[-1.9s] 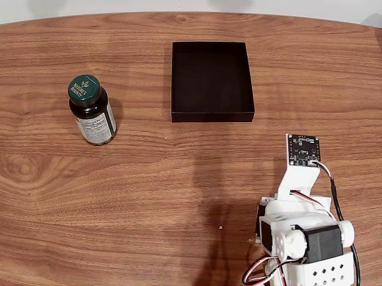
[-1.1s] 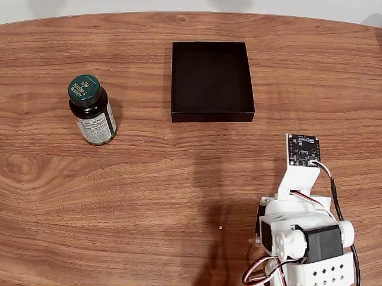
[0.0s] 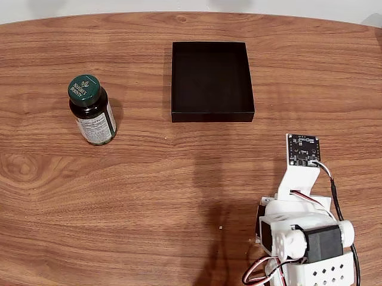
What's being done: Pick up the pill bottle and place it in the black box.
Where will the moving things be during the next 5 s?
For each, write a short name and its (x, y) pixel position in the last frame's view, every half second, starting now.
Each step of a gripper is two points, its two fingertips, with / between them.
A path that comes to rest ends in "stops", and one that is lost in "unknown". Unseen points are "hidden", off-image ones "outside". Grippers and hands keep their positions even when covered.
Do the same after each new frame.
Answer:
gripper: (276, 141)/(276, 141) (276, 141)/(276, 141) (270, 142)/(270, 143) (265, 126)/(264, 139) (229, 80)/(224, 101) (177, 81)/(170, 102) (167, 72)/(159, 93) (162, 59)/(157, 79) (155, 63)/(152, 83) (131, 57)/(128, 76) (117, 54)/(113, 74)

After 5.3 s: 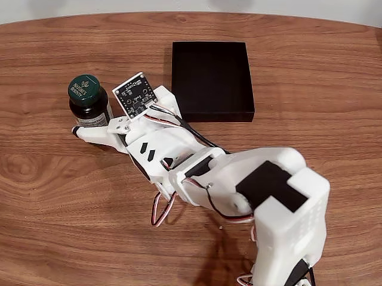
pill bottle with green cap: (93, 111) (91, 111) (90, 110) (93, 115) (106, 112) (156, 74) (203, 53) (228, 52) (228, 56) (218, 58) (214, 58)
gripper: (114, 52)/(111, 72) (103, 46)/(102, 62) (93, 52)/(94, 63) (91, 57)/(92, 67) (98, 45)/(98, 59) (157, 1)/(154, 15) outside/(228, 5) (258, 2)/(254, 13) (259, 8)/(254, 17) (244, 13)/(237, 23) (241, 14)/(233, 22)

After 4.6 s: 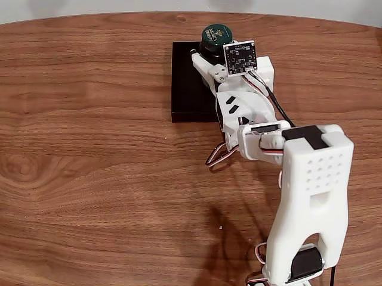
gripper: (244, 13)/(236, 22) (240, 15)/(233, 23) (240, 24)/(230, 37) (257, 19)/(242, 36) (284, 44)/(268, 63) (300, 73)/(293, 96) (291, 119)/(290, 122) (285, 141)/(285, 141) (285, 141)/(285, 145) stops

